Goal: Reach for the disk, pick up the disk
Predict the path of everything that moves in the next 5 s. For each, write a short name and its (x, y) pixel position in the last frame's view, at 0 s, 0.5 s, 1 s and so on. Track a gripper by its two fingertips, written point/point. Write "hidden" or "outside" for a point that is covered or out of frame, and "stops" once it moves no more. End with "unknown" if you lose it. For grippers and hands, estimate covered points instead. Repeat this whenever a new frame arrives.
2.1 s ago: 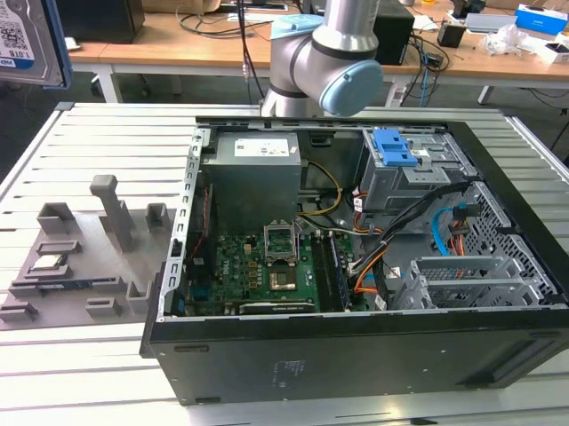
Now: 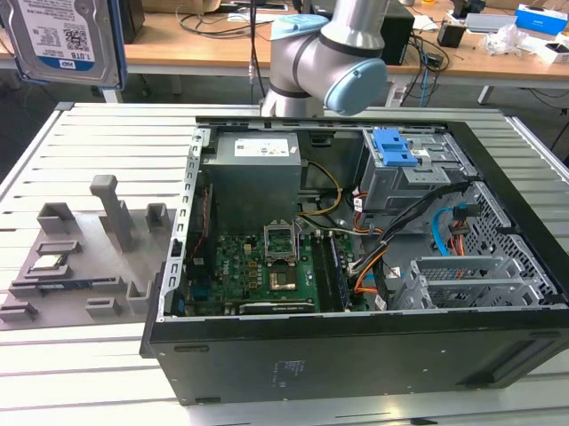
hard disk in blue caddy: (60, 20) (70, 21) (81, 21) (100, 22) (118, 23) (129, 24) (140, 25) (152, 25) (165, 25) (178, 26) (189, 26)

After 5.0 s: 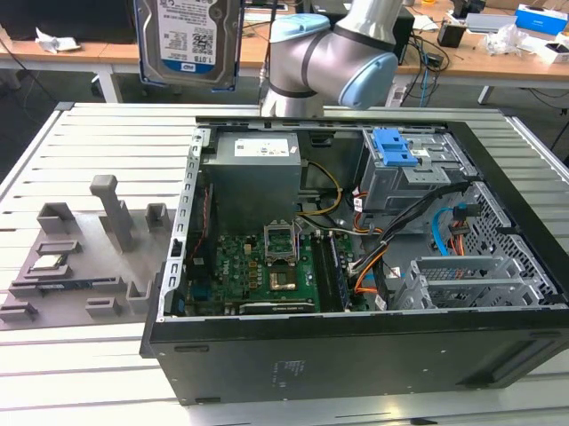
hard disk in blue caddy: (189, 26) (206, 26) (225, 27) (244, 27) (260, 28) (276, 28) (293, 28) (309, 28) (326, 28) (342, 28) (357, 28)

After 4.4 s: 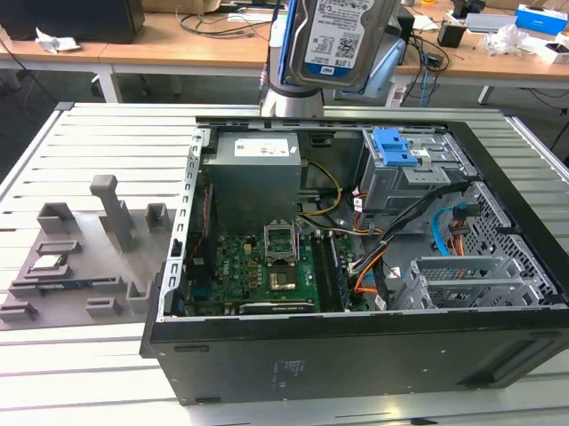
hard disk in blue caddy: (339, 28) (354, 28) (369, 28) (385, 28) (399, 28) (414, 28) (428, 28) (445, 28) (459, 29) (468, 29) (474, 31)

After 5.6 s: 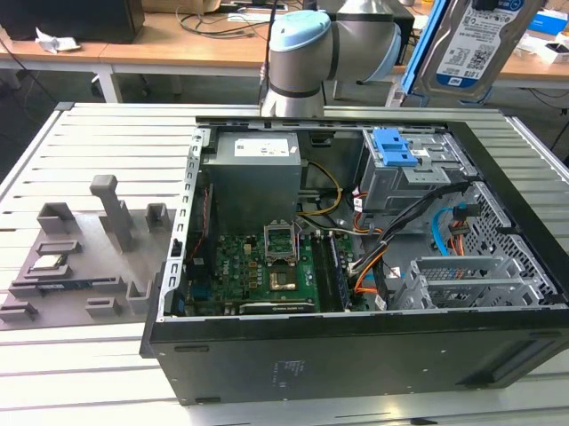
hard disk in blue caddy: (478, 35) (484, 40) (490, 45) (495, 51) (501, 55) (506, 60) (511, 65) (517, 70) (521, 74) (525, 78) (529, 82)
black two-finger gripper: (484, 9)/(477, 3) (490, 14)/(483, 7) (497, 19)/(489, 12) (503, 24)/(495, 16) (510, 29)/(501, 21) (516, 34)/(507, 25) (523, 39)/(513, 30) (529, 43)/(519, 35) (534, 47)/(524, 38) (539, 51)/(529, 42) (544, 55)/(533, 46)

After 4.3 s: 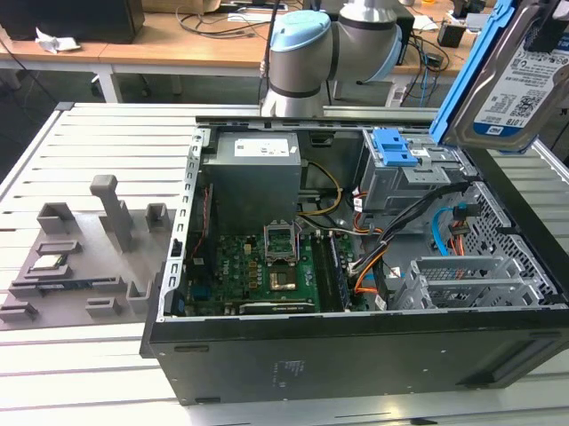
hard disk in blue caddy: (524, 76) (528, 80) (532, 84) (537, 88) (542, 92) (547, 97) (545, 109) (544, 122) (542, 135) (541, 147) (537, 157)
black two-finger gripper: (537, 50)/(527, 41) (542, 54)/(532, 45) (547, 58)/(536, 48) (552, 62)/(541, 52) (557, 67)/(547, 57) (563, 72)/(552, 61) (561, 88)/(550, 77) (559, 104)/(548, 93) (557, 121)/(546, 109) (555, 137)/(545, 125) (551, 148)/(540, 135)

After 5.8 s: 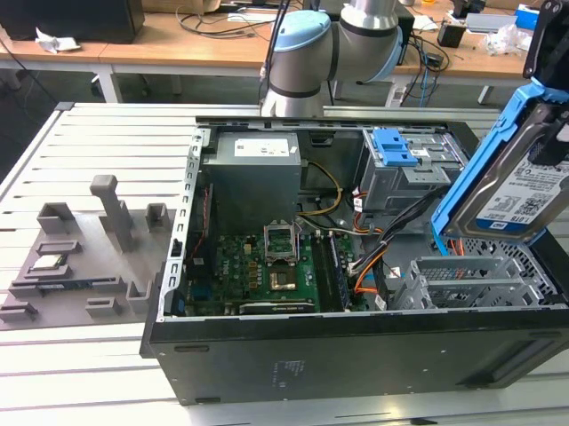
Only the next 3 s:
hard disk in blue caddy: (530, 170) (525, 176) (521, 185) (517, 193) (518, 203) stops
black two-finger gripper: (542, 162)/(532, 150) (537, 171)/(527, 158) (532, 181)/(522, 168) (527, 191)/(517, 178) (529, 202)/(520, 189) stops

